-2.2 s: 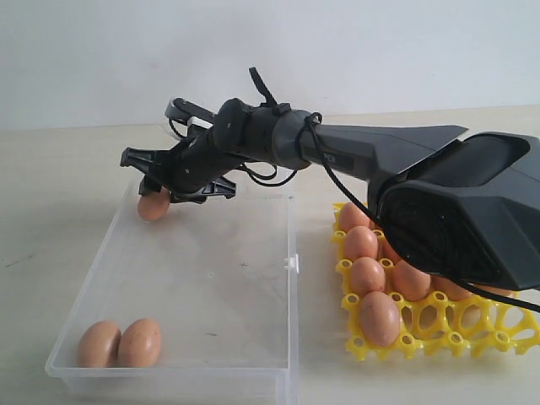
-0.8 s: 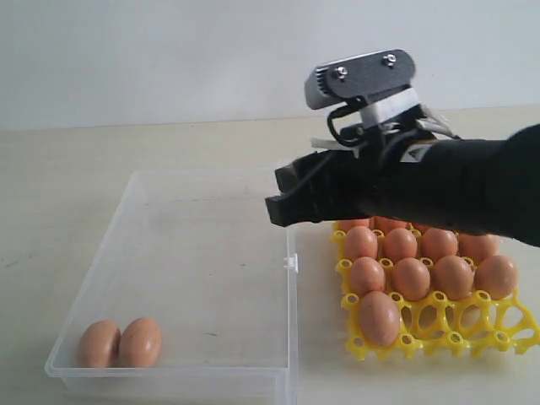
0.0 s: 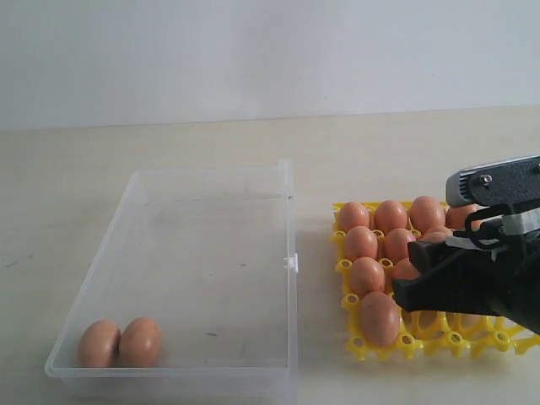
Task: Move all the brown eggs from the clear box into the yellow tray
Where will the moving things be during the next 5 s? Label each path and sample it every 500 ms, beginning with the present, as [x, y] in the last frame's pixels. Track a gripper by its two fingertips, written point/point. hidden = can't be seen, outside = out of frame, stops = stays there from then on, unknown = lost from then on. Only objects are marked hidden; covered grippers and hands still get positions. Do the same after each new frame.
robot's right gripper: [410, 250]/[455, 239] [411, 289]/[455, 279] [410, 291]/[454, 281] [410, 292]/[453, 282] [408, 304]/[451, 292] [412, 303]/[455, 291] [406, 286]/[450, 275] [398, 293]/[440, 281] [392, 291]/[441, 277] [292, 226]/[306, 221] [168, 237]/[201, 226]

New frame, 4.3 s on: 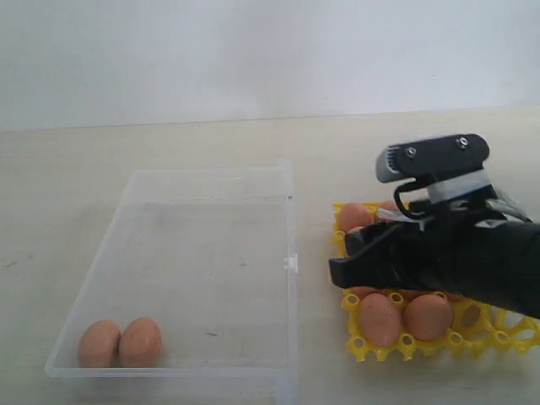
brown egg: [140, 343] [140, 343] [140, 343] [140, 344] [140, 345] [141, 334] [150, 296] [186, 217] hidden hidden hidden
robot's right gripper: [351, 250]/[394, 238] [210, 220]/[219, 216] [125, 261]/[170, 253] [121, 306]/[167, 304] [112, 339]/[159, 338] [114, 341]/[157, 338] [115, 278]/[157, 273] [154, 202]/[197, 194] [241, 185]/[282, 171] [415, 221]/[459, 218] [459, 257]/[504, 259]

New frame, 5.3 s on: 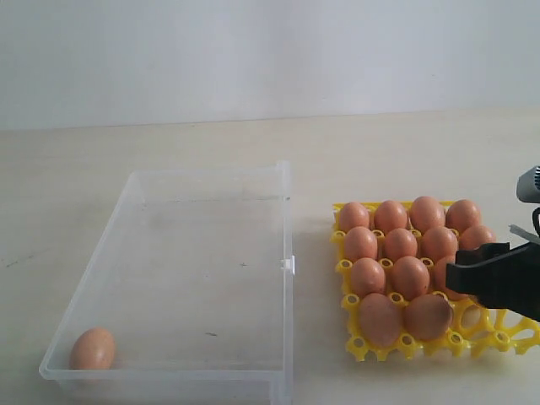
brown egg: hidden [483, 295] [480, 316] [479, 316] [475, 309] [472, 316] stops
robot's right gripper: [458, 259]/[503, 261] [452, 267]/[497, 268] [452, 290]/[497, 292] [453, 294]/[498, 295] [449, 284]/[493, 285] [446, 283]/[495, 285] [441, 278]/[490, 279] [301, 209]/[309, 207] [85, 300]/[139, 298] [72, 340]/[126, 338] [53, 341]/[107, 339]

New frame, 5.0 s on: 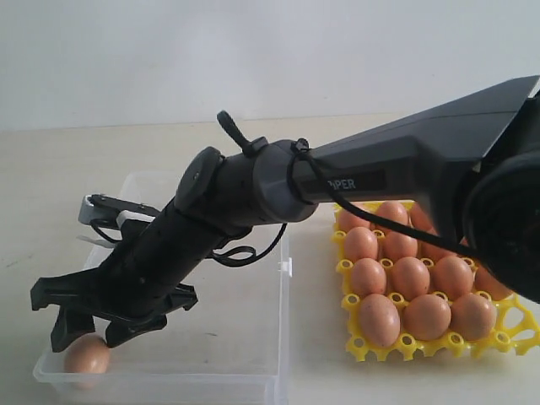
brown egg: [86, 357] [86, 358] [91, 357] hidden hidden hidden [510, 262] [518, 292] [520, 305] stops
robot's right gripper: [53, 341]/[107, 339] [56, 348]/[110, 345] [66, 355]/[111, 352] [160, 249]/[201, 239] [345, 186]/[388, 178] [457, 223]/[504, 225] [480, 242]/[526, 247] [498, 277]/outside [502, 281]/outside [499, 286]/outside [495, 298]/outside

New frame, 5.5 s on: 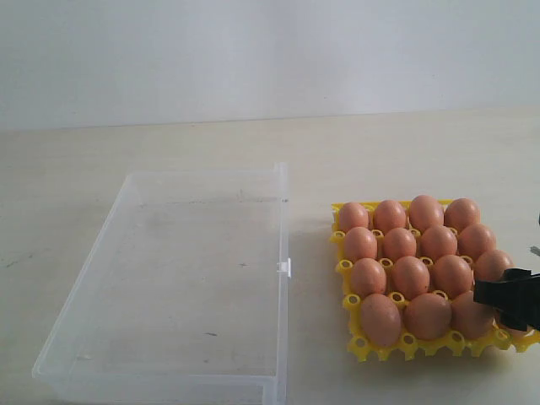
robot's right gripper: [491, 294]/outside [492, 281]/outside [513, 194]/outside [536, 173]/[536, 174] [459, 113]/[460, 113] [446, 120]/[447, 120] [481, 114]/[482, 114] outside outside outside outside

